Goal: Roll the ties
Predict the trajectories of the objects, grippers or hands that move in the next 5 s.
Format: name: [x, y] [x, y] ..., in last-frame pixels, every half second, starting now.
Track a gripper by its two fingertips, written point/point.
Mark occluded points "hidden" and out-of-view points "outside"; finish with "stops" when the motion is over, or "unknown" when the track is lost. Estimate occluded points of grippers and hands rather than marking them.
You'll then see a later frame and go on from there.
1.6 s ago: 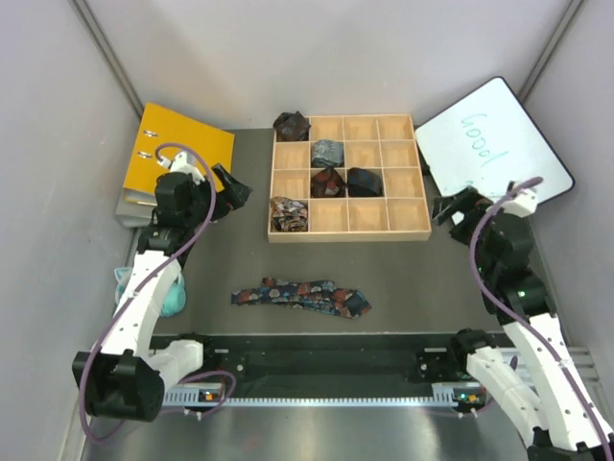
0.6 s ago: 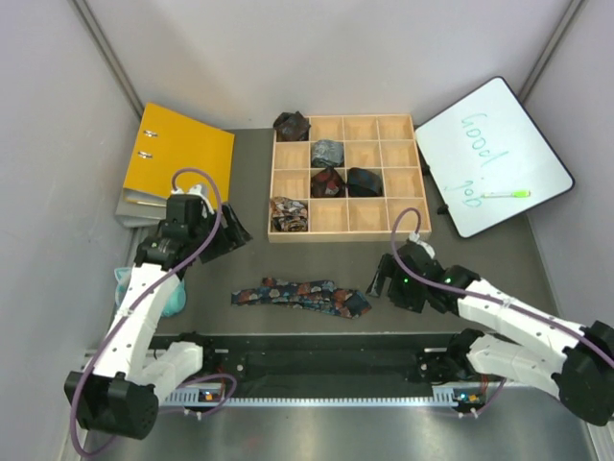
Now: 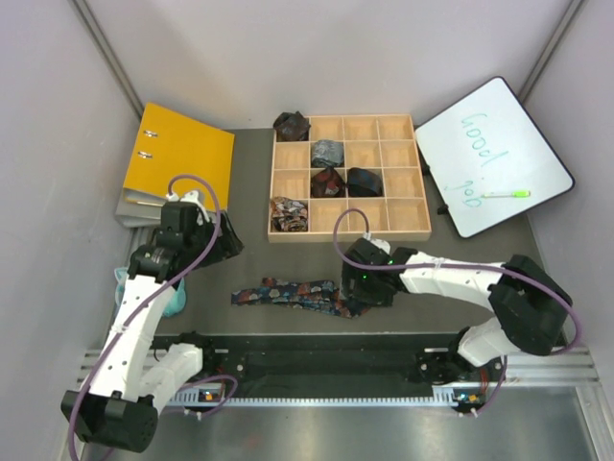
dark floral tie: [307, 297] [314, 296] [330, 293] [361, 286] [361, 286] [361, 286] [361, 286] [360, 282] [368, 269] [389, 264] [406, 266]
robot's left gripper: [216, 256]/[242, 246] [214, 262]/[241, 253] [216, 262]/[243, 252] [257, 286]/[275, 281] [276, 294]/[290, 288] [286, 295]/[295, 292] [295, 294]/[296, 293] [287, 273]/[287, 273] [253, 260]/[253, 260] [261, 282]/[261, 282] [261, 283]/[261, 283]
robot's right gripper: [343, 299]/[371, 302] [350, 301]/[354, 301] [387, 292]/[388, 292] [412, 285]/[412, 285] [409, 288]/[409, 288] [408, 288]/[409, 288] [408, 288]/[408, 288] [407, 284]/[408, 284] [441, 260]/[441, 260] [487, 254]/[488, 254] [512, 253]/[512, 254]

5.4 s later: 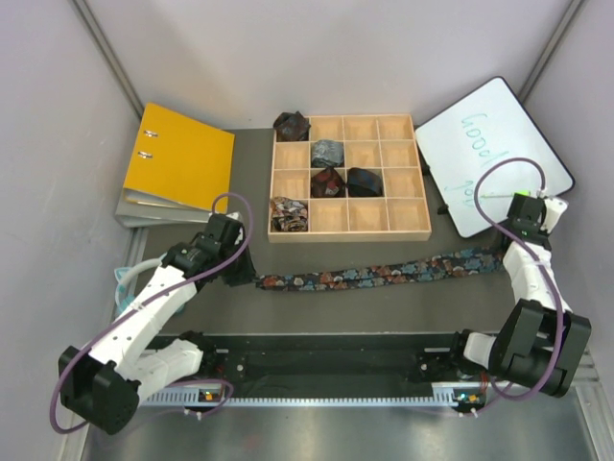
robot's left gripper: [257, 279]/[258, 279] [245, 283]/[270, 277] [261, 275]/[278, 271] [299, 262]/[310, 260] [317, 255]/[326, 254] [320, 259]/[329, 258] [326, 269]/[335, 268] [332, 278]/[341, 278] [325, 281]/[342, 281] [263, 273]/[279, 268] [249, 297]/[261, 290]
robot's right gripper: [528, 254]/[528, 255] [512, 245]/[541, 269] [413, 235]/[443, 246] [400, 258]/[407, 259] [398, 256]/[405, 257] [398, 257]/[404, 257] [403, 264]/[409, 264] [405, 270]/[410, 270] [402, 273]/[408, 274] [376, 280]/[384, 281] [367, 279]/[376, 280]

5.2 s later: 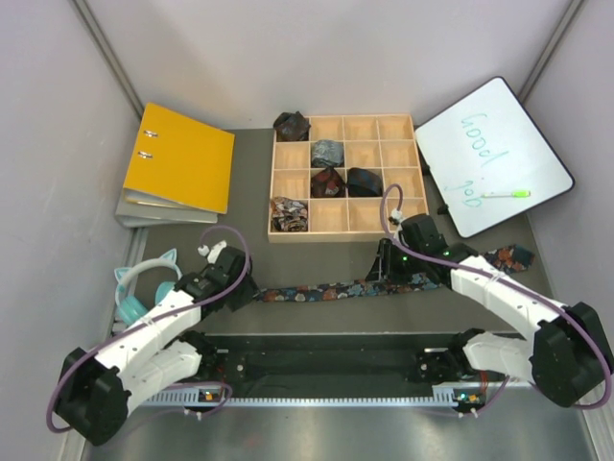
robot's left gripper: [249, 300]/[260, 293] [256, 298]/[265, 293] [258, 295]/[260, 293] [258, 293]/[258, 293] [257, 291]/[257, 291] [258, 278]/[258, 278] [264, 270]/[264, 270] [277, 277]/[277, 277] [289, 280]/[289, 280] [300, 279]/[300, 279] [296, 277]/[315, 272]
robot's right gripper: [367, 280]/[375, 281] [367, 281]/[375, 281] [366, 284]/[374, 285] [324, 289]/[330, 288] [289, 292]/[289, 292] [281, 287]/[281, 287] [275, 281]/[275, 281] [289, 284]/[290, 284] [331, 265]/[333, 266] [344, 274]/[346, 274] [344, 270]/[346, 271]

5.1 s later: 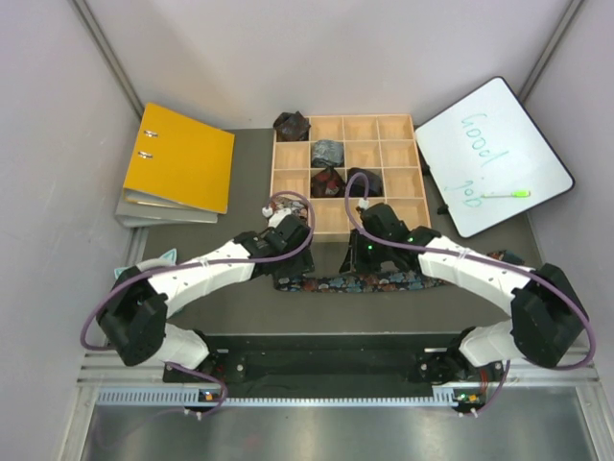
robot's left gripper: [291, 273]/[311, 268] [263, 267]/[280, 261] [253, 274]/[270, 268] [259, 281]/[275, 275] [269, 286]/[284, 280] [275, 287]/[288, 283] [281, 286]/[284, 285] [276, 280]/[277, 280] [274, 274]/[274, 274] [273, 272]/[274, 272] [278, 267]/[279, 267]
robot's right gripper: [341, 271]/[343, 271] [305, 267]/[306, 267] [298, 274]/[298, 274] [300, 282]/[300, 282] [300, 284]/[300, 284] [300, 284]/[300, 284] [299, 285]/[299, 285] [296, 282]/[296, 282] [296, 280]/[296, 280] [296, 279]/[296, 279] [287, 272]/[287, 272]

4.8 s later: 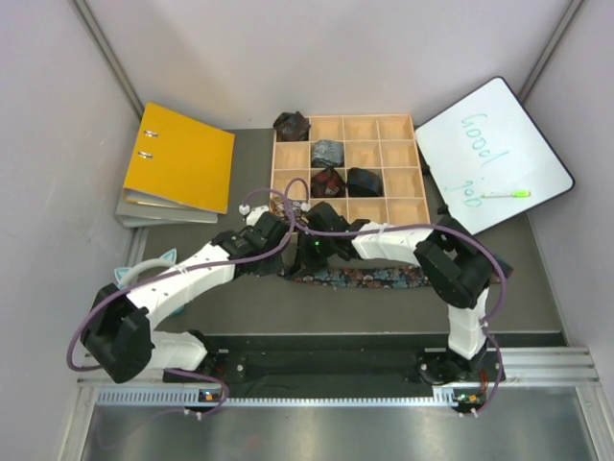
robot's left gripper: [276, 268]/[277, 268] [280, 267]/[281, 267] [293, 268]/[294, 268] [298, 270]/[299, 270] [296, 273]/[309, 272] [294, 268]/[319, 266] [261, 256]/[287, 250] [246, 268]/[270, 262] [250, 271]/[273, 264] [260, 273]/[282, 266] [276, 275]/[294, 269]
robot's right gripper: [291, 274]/[291, 274] [288, 273]/[288, 273] [301, 276]/[301, 276] [326, 277]/[326, 277] [351, 280]/[352, 280] [350, 278]/[350, 278] [311, 260]/[311, 260] [290, 262]/[290, 262] [293, 266]/[293, 266] [303, 274]/[303, 274] [307, 273]/[307, 273]

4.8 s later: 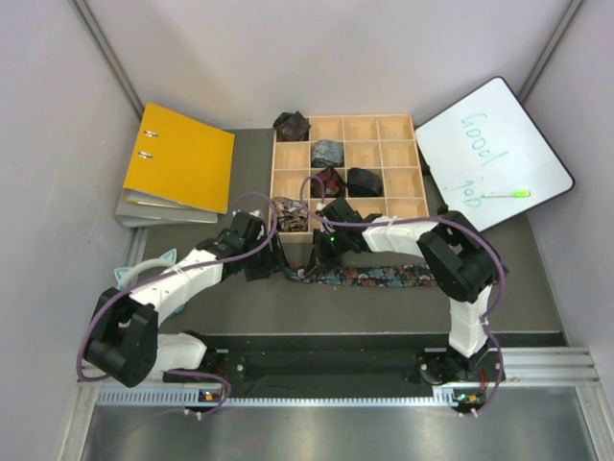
dark floral tie: [398, 277] [398, 277] [398, 277] [389, 275] [377, 274] stops
robot's left gripper: [270, 275]/[290, 268] [281, 275]/[297, 270] [292, 275]/[295, 273] [283, 270]/[285, 270] [269, 265]/[271, 265] [270, 263]/[271, 263] [283, 265]/[284, 265] [291, 268]/[293, 268] [292, 270]/[297, 270] [283, 267]/[307, 265] [258, 259]/[285, 254]
robot's right gripper: [307, 273]/[307, 273] [307, 273]/[307, 273] [307, 273]/[307, 273] [310, 267]/[310, 267] [305, 261]/[305, 261] [288, 271]/[288, 271] [285, 270]/[285, 270] [307, 279]/[307, 279] [332, 278]/[332, 278] [327, 266]/[328, 266] [301, 255]/[302, 255]

